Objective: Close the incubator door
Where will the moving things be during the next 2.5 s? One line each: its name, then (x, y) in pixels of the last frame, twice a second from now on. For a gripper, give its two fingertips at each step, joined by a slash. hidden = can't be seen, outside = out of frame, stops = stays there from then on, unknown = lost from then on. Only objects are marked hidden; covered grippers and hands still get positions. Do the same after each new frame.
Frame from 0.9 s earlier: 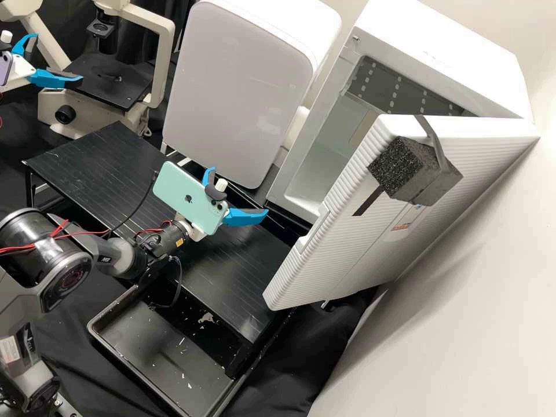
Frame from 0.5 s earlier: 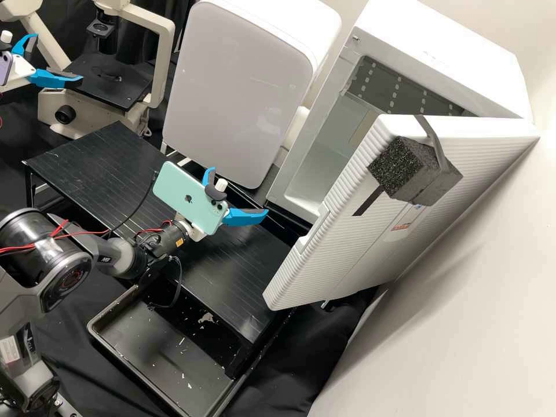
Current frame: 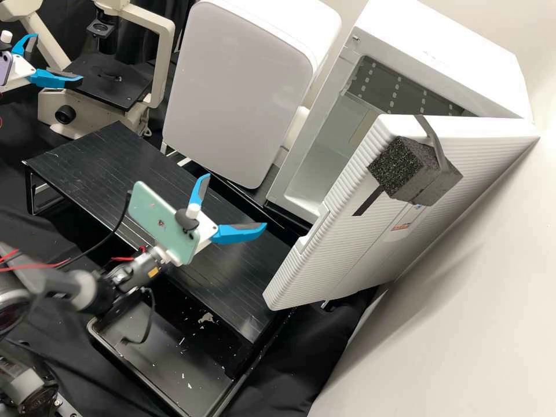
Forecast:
white ribbed incubator door: (393, 207) (393, 207) (393, 207) (390, 201) (384, 177) (387, 162)
robot's right gripper: (263, 229)/(205, 177) (277, 312)/(246, 228) (295, 322)/(269, 239) (302, 300)/(270, 222) (274, 234)/(221, 170) (251, 219)/(192, 161)

